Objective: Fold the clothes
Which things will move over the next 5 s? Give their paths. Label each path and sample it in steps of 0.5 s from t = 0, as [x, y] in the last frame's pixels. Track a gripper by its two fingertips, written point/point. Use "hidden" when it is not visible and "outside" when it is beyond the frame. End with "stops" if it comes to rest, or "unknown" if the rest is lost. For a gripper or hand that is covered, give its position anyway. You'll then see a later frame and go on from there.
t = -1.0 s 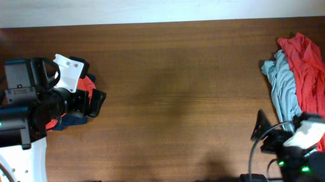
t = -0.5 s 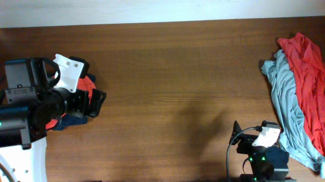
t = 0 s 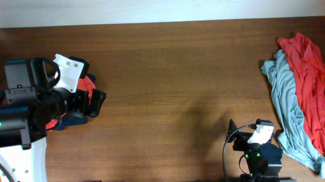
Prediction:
robot's left gripper: [74, 87]/[105, 95] [74, 87]/[105, 95] [75, 87]/[106, 95] [80, 82]/[112, 94] [100, 115]/[126, 127] [103, 119]/[129, 132] stops

